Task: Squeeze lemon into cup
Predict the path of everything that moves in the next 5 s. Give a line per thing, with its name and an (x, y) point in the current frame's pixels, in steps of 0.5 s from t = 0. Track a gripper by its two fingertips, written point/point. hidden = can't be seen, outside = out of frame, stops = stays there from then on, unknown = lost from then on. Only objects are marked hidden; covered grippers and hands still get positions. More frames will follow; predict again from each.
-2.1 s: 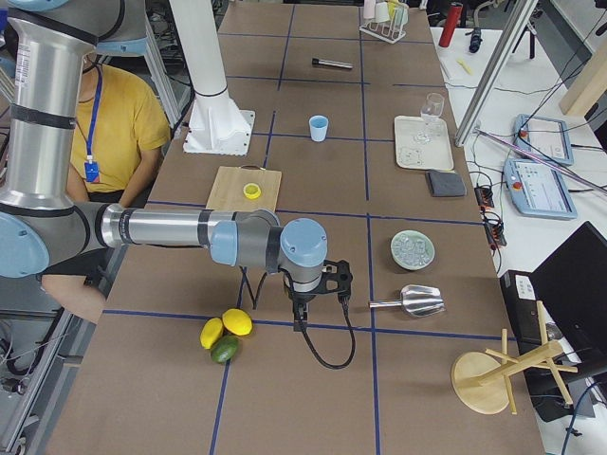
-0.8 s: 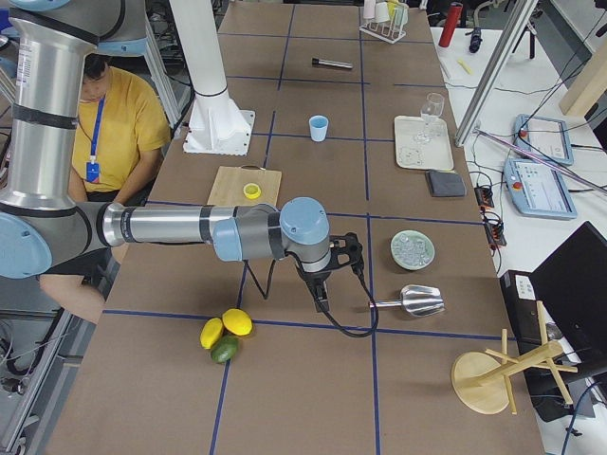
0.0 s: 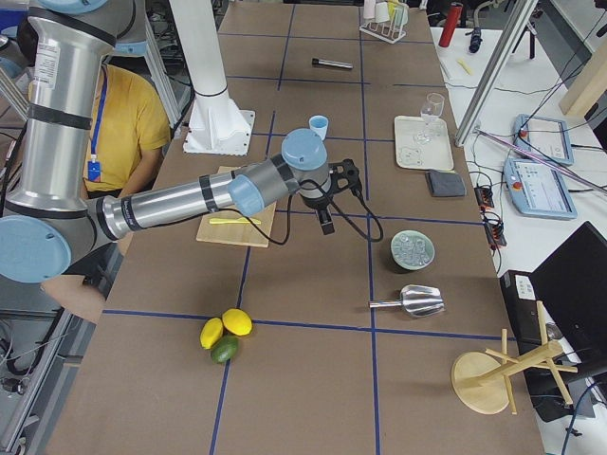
robot's right gripper: (319, 200)/(328, 229) (309, 171)/(314, 196) (290, 165)/(290, 186) (271, 164)/(267, 183) (259, 175)/(256, 192) (255, 183)/(252, 201) stops

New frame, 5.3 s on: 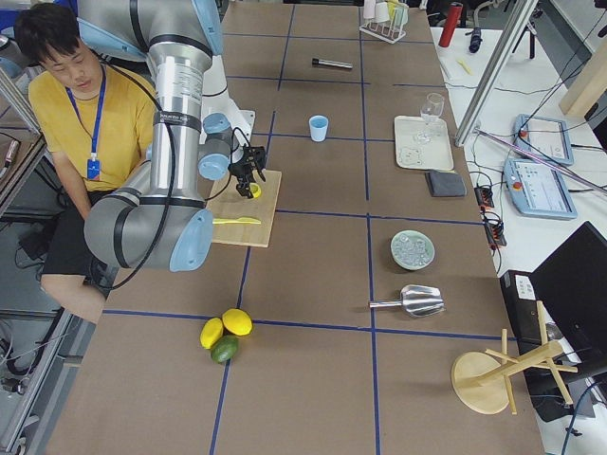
yellow lemon slice: (252, 190) (255, 184) (257, 179) (260, 170) (270, 155) (290, 136) (310, 117) (323, 105) hidden hidden hidden
yellow lemon slice: (252, 191) (255, 186) (257, 181) (260, 172) (267, 165) (277, 169) (287, 172) (294, 174) stops
robot's right gripper: (253, 185)/(251, 198) (254, 184)/(252, 196) (256, 178)/(255, 186) (259, 169)/(258, 175) (266, 147)/(265, 152) (288, 117)/(286, 122) (314, 101)/(313, 104) (324, 105)/(323, 107) (324, 107)/(323, 111) (326, 102)/(324, 116) (337, 123)/(340, 139)

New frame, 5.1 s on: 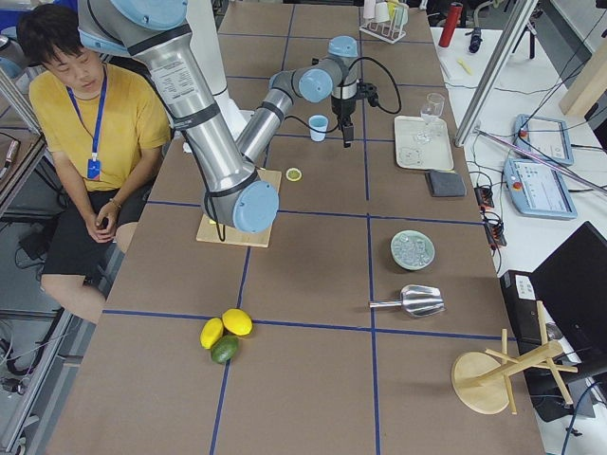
robot's left gripper: outside outside outside/(340, 7) (360, 13)/(351, 20) (359, 26)/(350, 31) (343, 49)/(338, 56) (339, 56)/(336, 62) (345, 60)/(339, 67) (345, 62)/(340, 70) (345, 63)/(341, 71) (346, 67)/(344, 70)
robot's right gripper: (340, 132)/(346, 148) (346, 183)/(359, 203) (319, 258)/(329, 288) (293, 299)/(293, 335) (288, 302)/(288, 337) stops

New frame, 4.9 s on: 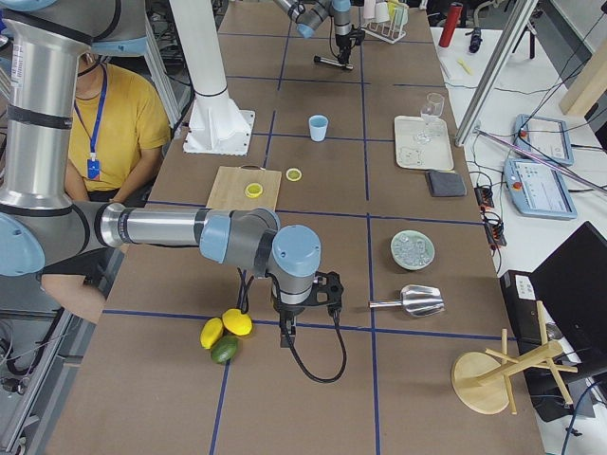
steel muddler with black tip: (333, 63) (339, 60) (344, 57) (349, 55) (352, 55) (342, 71) (333, 88) (327, 100) (324, 110) (331, 99) (339, 88)
robot's left gripper: (345, 67)/(343, 71) (349, 64)/(347, 67) (361, 61)/(358, 63) (370, 50)/(366, 52) (364, 46)/(358, 46) (347, 68)/(341, 68) (340, 80)/(334, 80) (337, 89)/(330, 89) (333, 100)/(327, 101) (332, 97)/(326, 98) (347, 80)/(340, 82)
robot's right gripper: (286, 303)/(286, 339) (286, 303)/(286, 339) (285, 304)/(284, 340) (281, 306)/(279, 342) (280, 308)/(277, 344) stops

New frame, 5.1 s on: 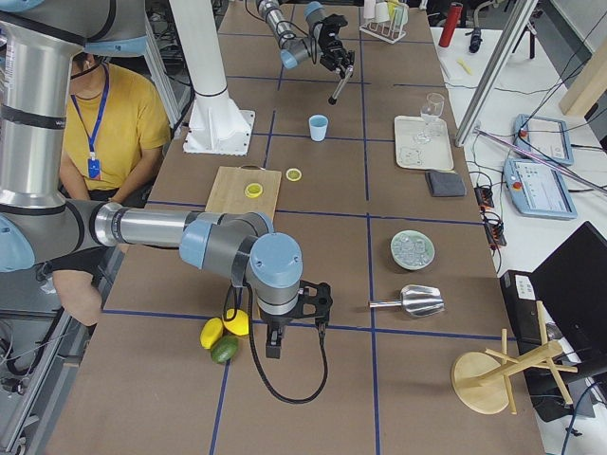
steel muddler with black tip: (340, 85) (343, 67) (341, 55) (334, 56) (335, 61) (333, 65) (329, 69) stops
robot's left gripper: (351, 77)/(344, 78) (361, 61)/(356, 64) (355, 57)/(353, 60) (348, 56)/(347, 59) (348, 59)/(348, 63) (344, 66)/(344, 70) (342, 69)/(341, 73) (345, 60)/(341, 72) (359, 33)/(351, 45) (352, 3)/(345, 13) outside/(328, 6)

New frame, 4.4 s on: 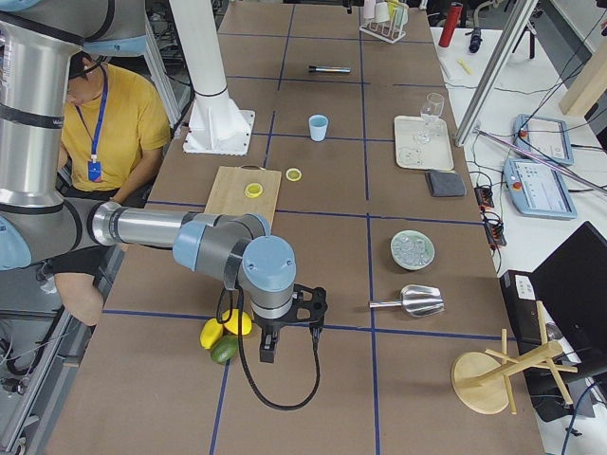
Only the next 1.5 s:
robot's left gripper: (355, 5)/(348, 15) outside/(330, 5) outside/(323, 5) outside/(324, 5)

